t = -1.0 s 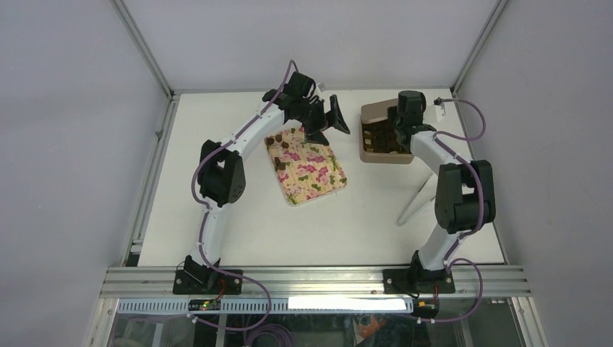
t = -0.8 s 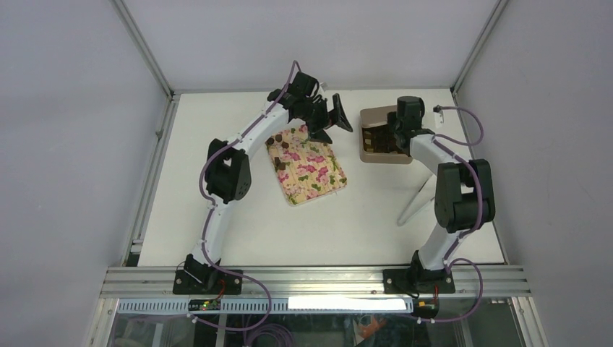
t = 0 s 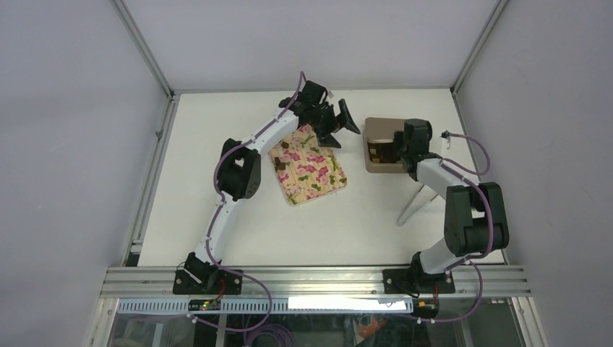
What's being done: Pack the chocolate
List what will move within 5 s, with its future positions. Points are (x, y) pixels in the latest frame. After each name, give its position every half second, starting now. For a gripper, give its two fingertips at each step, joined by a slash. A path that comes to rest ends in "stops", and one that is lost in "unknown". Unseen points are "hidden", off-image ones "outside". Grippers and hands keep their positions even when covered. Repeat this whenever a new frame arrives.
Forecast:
bronze tin lid: (390, 130) (393, 140) (399, 154) (399, 157) (399, 158) (401, 159) (403, 163) (405, 169) stops
bronze tin box with chocolates: (390, 149) (392, 155) (397, 165) (397, 168) (397, 169) (397, 170) (399, 173) stops
robot's left gripper: (340, 146)/(359, 132) (341, 146)/(360, 133) (341, 148)/(360, 134) (343, 151)/(363, 138) (350, 160)/(370, 149) (351, 175)/(375, 169) (365, 203)/(388, 204) (370, 196)/(393, 197) (360, 199)/(383, 202) (352, 160)/(375, 159) (355, 171)/(377, 168)
robot's right gripper: (397, 132)/(397, 133) (401, 145)/(400, 152) (407, 154)/(404, 174) (404, 163)/(402, 186) (405, 178)/(410, 201) (417, 116)/(430, 137) (402, 114)/(416, 132) (395, 130)/(410, 148) (411, 121)/(428, 139) (431, 159)/(446, 181) (423, 158)/(435, 177)

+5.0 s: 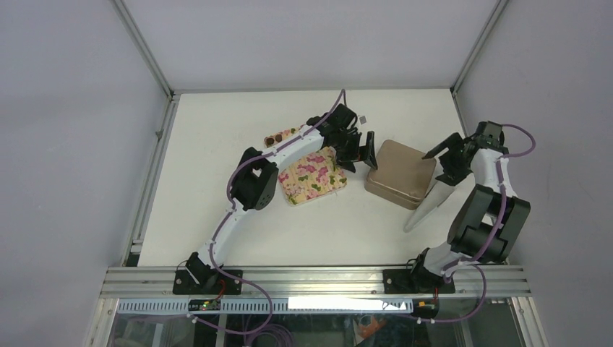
bronze tin lid: (403, 170) (402, 170) (392, 168) (383, 166) stops
bronze tin box with chocolates: (400, 177) (400, 177) (389, 175) (381, 173) stops
robot's left gripper: (355, 170)/(377, 167) (355, 173)/(376, 170) (351, 180)/(372, 177) (344, 180)/(364, 177) (343, 181)/(364, 177) (343, 181)/(364, 178) (343, 181)/(364, 178) (340, 181)/(361, 178) (340, 157)/(362, 154) (308, 150)/(331, 145) (259, 141)/(287, 136)
robot's right gripper: (424, 158)/(436, 176) (418, 168)/(428, 184) (410, 169)/(418, 182) (396, 164)/(409, 182) (398, 153)/(407, 159) (389, 191)/(394, 194) (384, 158)/(389, 161) (378, 180)/(382, 183) (381, 146)/(387, 149) (360, 137)/(362, 138) (380, 106)/(392, 113)

